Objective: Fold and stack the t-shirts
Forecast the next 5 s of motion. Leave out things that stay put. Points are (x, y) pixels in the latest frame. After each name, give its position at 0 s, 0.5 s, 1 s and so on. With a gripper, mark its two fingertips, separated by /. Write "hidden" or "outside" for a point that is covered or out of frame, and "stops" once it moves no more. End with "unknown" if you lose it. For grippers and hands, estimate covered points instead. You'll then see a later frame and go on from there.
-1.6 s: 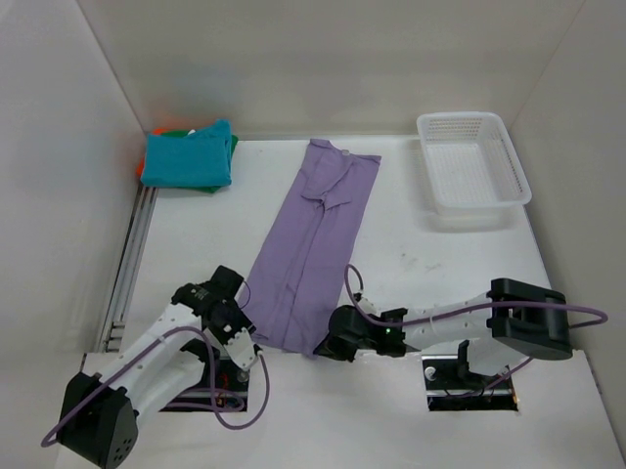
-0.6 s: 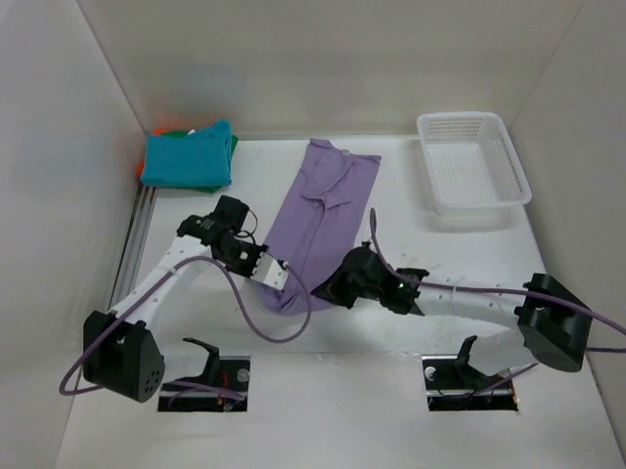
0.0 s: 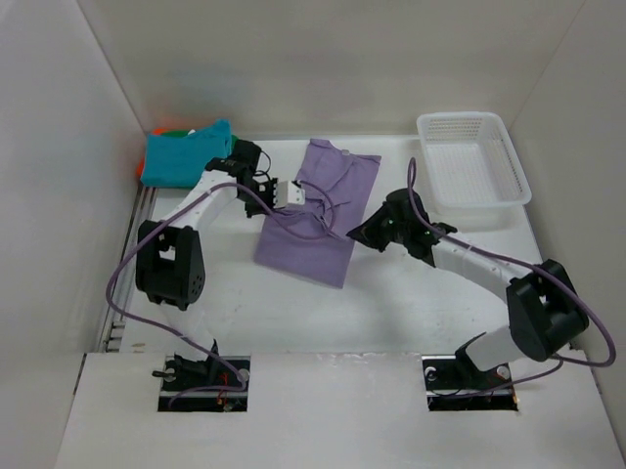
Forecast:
purple t-shirt: (319, 216) (319, 215) (319, 213) (319, 213) (319, 213) (324, 211) (324, 211) (324, 211) (319, 239) (316, 278) (319, 283)
robot's left gripper: (271, 213)/(271, 213) (279, 208)/(279, 208) (278, 204)/(278, 206) (264, 187)/(268, 200) (253, 236)/(252, 250) (257, 248)/(256, 257) (258, 249)/(258, 250) (259, 250)/(259, 250) (249, 295)/(249, 295) (252, 302)/(252, 302) (265, 251)/(265, 251)
robot's right gripper: (349, 234)/(349, 234) (350, 235)/(350, 235) (349, 223)/(350, 224) (358, 208)/(364, 217) (338, 236)/(352, 247) (327, 278)/(343, 289) (328, 276)/(341, 287) (338, 278)/(338, 278) (334, 306)/(334, 306) (331, 373)/(331, 373) (355, 303)/(355, 303)

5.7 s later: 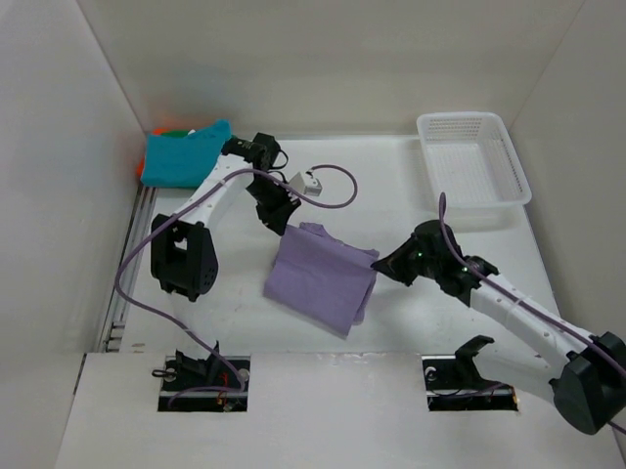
purple t-shirt: (322, 278) (323, 274) (324, 271) (324, 271) (314, 269) (310, 269) (304, 265) (271, 226) (250, 184) (221, 155) (194, 153)
robot's left gripper: (283, 233)/(283, 234) (289, 226)/(289, 226) (266, 206)/(276, 213) (256, 234)/(277, 242) (262, 253)/(283, 259) (280, 254)/(288, 256) (282, 252)/(283, 252) (248, 195)/(249, 195) (233, 149)/(234, 150) (187, 120)/(188, 120) (154, 134)/(155, 134)
robot's right gripper: (374, 265)/(374, 265) (375, 254)/(376, 255) (375, 228)/(380, 234) (361, 266)/(376, 278) (341, 277)/(350, 284) (338, 277)/(348, 283) (340, 278)/(351, 285) (367, 264)/(377, 273) (389, 278)/(398, 288) (396, 285)/(406, 296) (398, 287)/(408, 298)

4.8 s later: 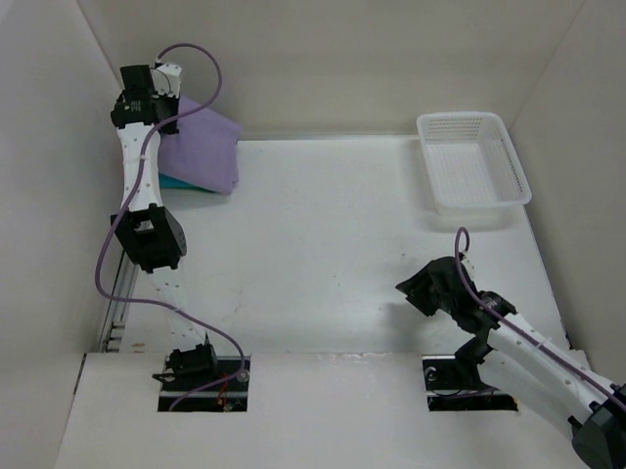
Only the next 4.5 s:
purple t-shirt: (198, 149) (191, 159) (188, 163) stops
robot's left gripper: (172, 124)/(173, 124) (151, 145)/(154, 145) (124, 139)/(144, 142) (206, 191)/(225, 199) (231, 266)/(248, 270) (226, 270)/(245, 278) (227, 271)/(254, 283) (229, 272)/(256, 284) stops
robot's right gripper: (398, 285)/(407, 296) (398, 287)/(409, 298) (394, 280)/(409, 295) (391, 277)/(418, 296) (399, 302)/(427, 320) (396, 314)/(424, 333) (394, 322)/(422, 341) stops

